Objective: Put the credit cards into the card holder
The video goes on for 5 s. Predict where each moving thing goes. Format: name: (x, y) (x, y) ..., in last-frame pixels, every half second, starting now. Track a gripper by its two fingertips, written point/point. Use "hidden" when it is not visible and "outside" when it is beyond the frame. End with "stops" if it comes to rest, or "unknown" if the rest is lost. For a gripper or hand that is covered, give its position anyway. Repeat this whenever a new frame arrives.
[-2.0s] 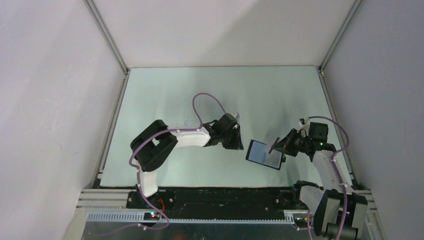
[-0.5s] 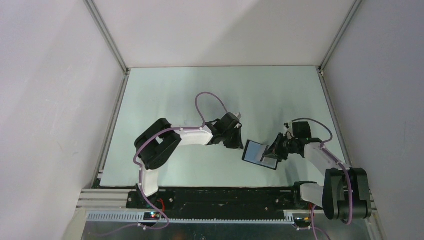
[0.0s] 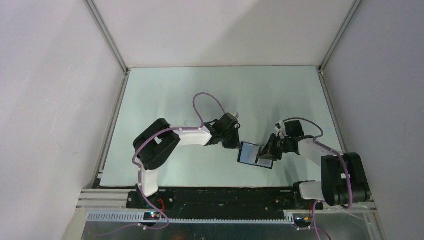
black card holder: (256, 155) (255, 156) (255, 157) (253, 156) (249, 154) (250, 155) (253, 155) (260, 156) (263, 156) stops
grey credit card with black stripe: (255, 154) (252, 154) (251, 156) (249, 155) (245, 153) (245, 152) (248, 153) (252, 153) hidden hidden hidden
robot's left gripper: (240, 147)/(240, 147) (240, 147)/(240, 147) (240, 147)/(240, 147) (240, 147)/(240, 147) (228, 148)/(235, 147) (233, 150)/(241, 148) (237, 151)/(244, 149) (249, 152)/(254, 150) (261, 153)/(266, 150) (263, 159)/(268, 157) (263, 159)/(266, 157)
robot's right gripper: (258, 157)/(258, 157) (254, 156)/(254, 156) (249, 155)/(256, 158) (250, 156)/(252, 157) (245, 151)/(252, 153) (255, 155)/(255, 156) (253, 157)/(253, 157) (255, 156)/(255, 156) (267, 149)/(267, 149) (274, 147)/(274, 147) (275, 148)/(275, 148)

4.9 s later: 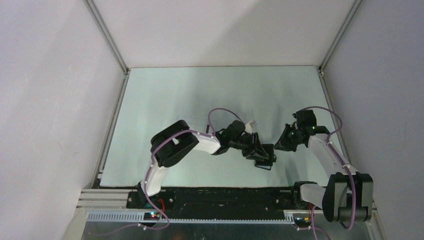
robot's left gripper: (265, 159)/(269, 157) (261, 159)/(262, 159) (259, 158)/(260, 158) (252, 156)/(254, 156) (250, 157)/(253, 158) (250, 151)/(256, 152) (255, 154)/(260, 155) (253, 155)/(258, 156) (251, 155)/(257, 156) (250, 155)/(256, 156) (247, 155)/(253, 155)
robot's right gripper: (274, 147)/(275, 147) (274, 151)/(274, 151) (274, 153)/(274, 153) (275, 154)/(276, 154) (278, 148)/(278, 149) (274, 152)/(274, 152) (271, 152)/(272, 152) (273, 145)/(273, 145) (271, 151)/(271, 151) (266, 154)/(266, 154) (264, 159)/(264, 159)

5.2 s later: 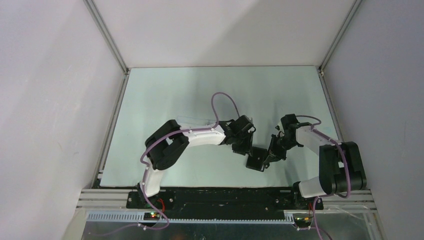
robot's left gripper: (245, 154)/(251, 154) (244, 152)/(250, 153) (243, 152)/(249, 153) (244, 152)/(250, 153) (258, 154)/(263, 154) (262, 164)/(267, 164) (266, 162)/(272, 161) (266, 160)/(272, 159) (252, 157)/(259, 156) (262, 153)/(267, 152) (264, 158)/(268, 157)
robot's right gripper: (263, 162)/(264, 162) (267, 155)/(268, 155) (265, 149)/(266, 150) (264, 156)/(264, 156) (264, 156)/(265, 156) (265, 153)/(265, 154) stops

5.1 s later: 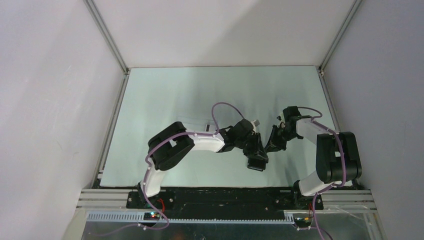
robot's left gripper: (264, 158)/(267, 158) (265, 158)/(265, 158) (262, 157)/(262, 157) (259, 156)/(259, 156) (258, 154)/(258, 154) (257, 153)/(257, 153) (256, 153)/(256, 153) stops

